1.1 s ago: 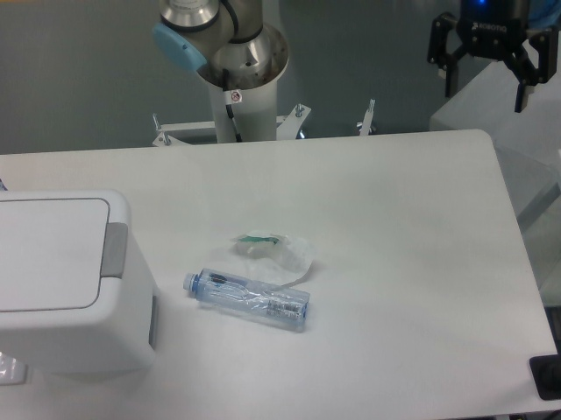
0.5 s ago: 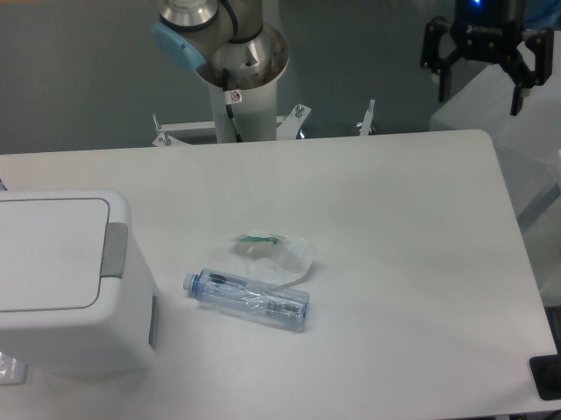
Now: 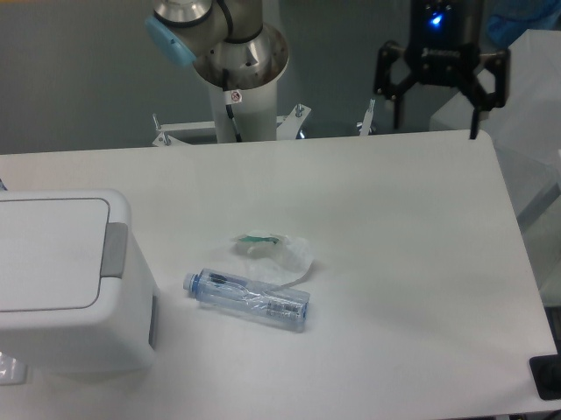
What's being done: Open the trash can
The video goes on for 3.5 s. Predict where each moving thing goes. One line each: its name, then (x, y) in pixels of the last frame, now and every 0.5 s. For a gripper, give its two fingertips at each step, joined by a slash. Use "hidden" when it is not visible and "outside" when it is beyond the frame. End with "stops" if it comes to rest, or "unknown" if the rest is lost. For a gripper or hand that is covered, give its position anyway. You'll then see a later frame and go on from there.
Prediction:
gripper: (470, 136)/(399, 128) (406, 173)/(329, 176) (311, 205)/(238, 209) (259, 231)/(188, 235) (214, 247)/(143, 250) (197, 248)/(127, 251) (191, 251)/(122, 255) (192, 254)/(123, 258)

